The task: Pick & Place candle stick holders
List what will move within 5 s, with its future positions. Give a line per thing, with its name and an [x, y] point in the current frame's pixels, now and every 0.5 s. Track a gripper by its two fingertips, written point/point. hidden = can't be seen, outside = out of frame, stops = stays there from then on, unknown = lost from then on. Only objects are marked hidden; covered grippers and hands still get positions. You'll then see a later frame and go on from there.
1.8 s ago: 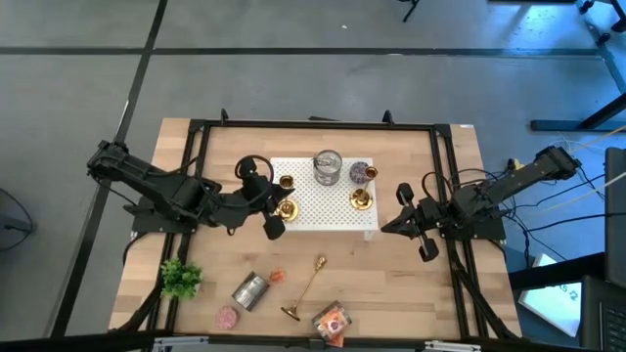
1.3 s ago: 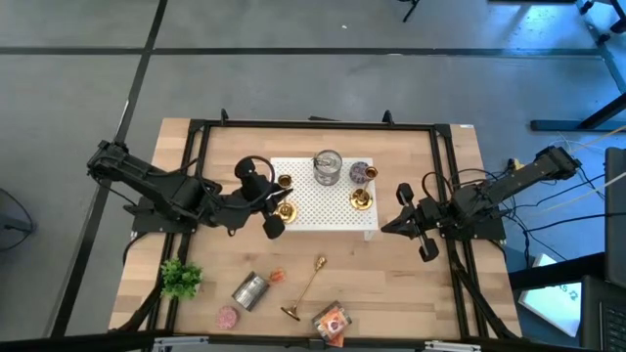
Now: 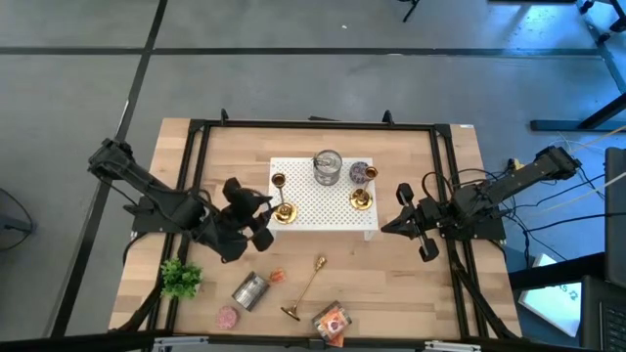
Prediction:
gold candlestick holder: [283, 199] [283, 199] [283, 199] [283, 199] [283, 195] [284, 190] [286, 179] [287, 165] [286, 159] stops
robot's left gripper: [273, 199]/[279, 207] [279, 206]/[283, 214] [280, 201]/[285, 209] [281, 200]/[286, 208] [283, 193]/[288, 201] [286, 196]/[287, 198] [289, 182]/[289, 182] [291, 170]/[292, 171] [289, 163]/[290, 164] stops

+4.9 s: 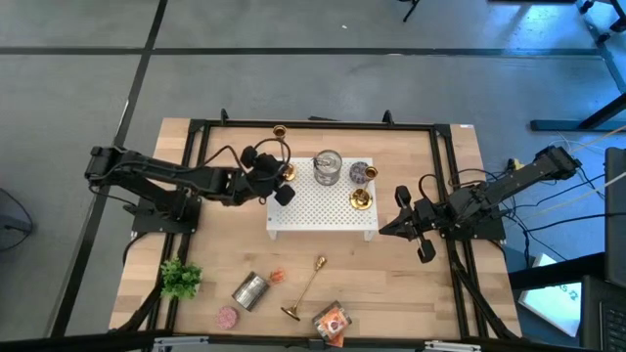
robot's left gripper: [286, 162]/[289, 166] [280, 168]/[285, 174] [276, 209]/[280, 216] [292, 238]/[296, 245] [306, 255]/[308, 262] [305, 261]/[306, 270] [304, 272]/[304, 282] [312, 286]/[312, 295] [294, 294]/[295, 301] [264, 296]/[268, 302] [247, 287]/[258, 298]
robot's right gripper: [379, 232]/[379, 232] [379, 232]/[379, 232] [380, 231]/[380, 231] [383, 236]/[383, 235] [383, 236]/[383, 236] [385, 240]/[385, 240] [389, 243]/[388, 243] stops

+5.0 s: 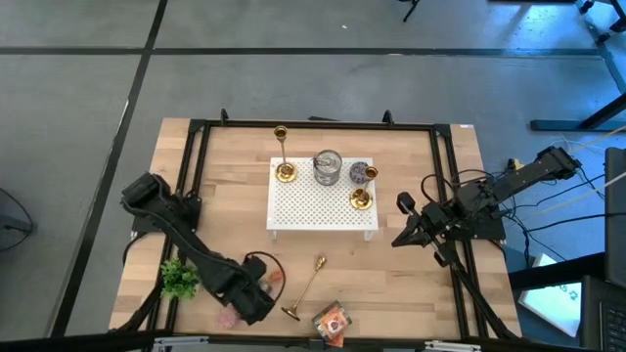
silver glass candle jar: [250, 290] hidden hidden [260, 290] [272, 285] [287, 273] [290, 246] [285, 214] [282, 206] stops
robot's left gripper: [247, 287]/[258, 298] [251, 282]/[265, 297] [253, 281]/[269, 299] [254, 279]/[269, 297] [262, 279]/[276, 296] [292, 265]/[305, 287] [292, 227]/[309, 247] [282, 198]/[303, 213] [278, 191]/[299, 203] [274, 190]/[295, 201] [274, 189]/[296, 199]

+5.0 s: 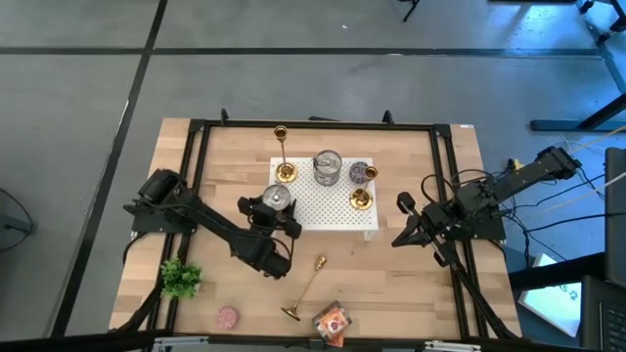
robot's left gripper: [274, 189]/[296, 199] [279, 192]/[301, 205] [279, 191]/[301, 204] [279, 189]/[301, 201] [275, 182]/[298, 195] [277, 183]/[300, 195] [283, 179]/[307, 193] [283, 204]/[305, 226] [286, 246]/[300, 270] [277, 236]/[282, 242] [277, 225]/[277, 225]

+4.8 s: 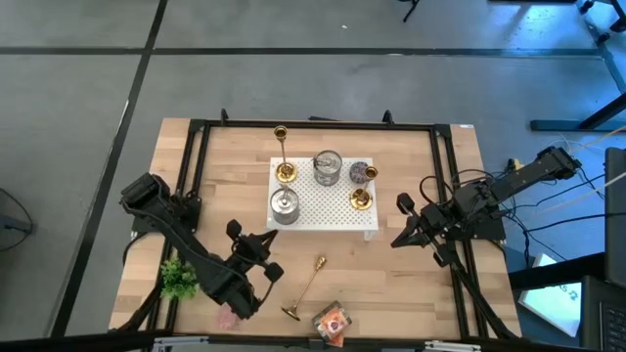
robot's left gripper: [278, 230]/[278, 230] [280, 220]/[280, 220] [285, 218]/[285, 218] [304, 226]/[304, 226] [307, 219]/[307, 219] [305, 211]/[305, 212] [304, 206]/[304, 206] [284, 230]/[284, 230] [274, 260]/[274, 260] [292, 248]/[292, 248] [302, 221]/[302, 221]

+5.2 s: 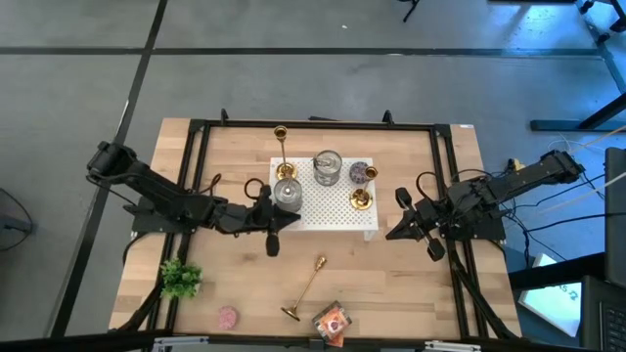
robot's left gripper: [301, 217]/[301, 217] [299, 211]/[299, 211] [299, 205]/[300, 205] [298, 215]/[298, 215] [285, 236]/[285, 236] [277, 262]/[277, 262] [282, 282]/[282, 282] [296, 304]/[296, 305] [283, 309]/[283, 309] [255, 310]/[255, 310] [290, 250]/[290, 250]

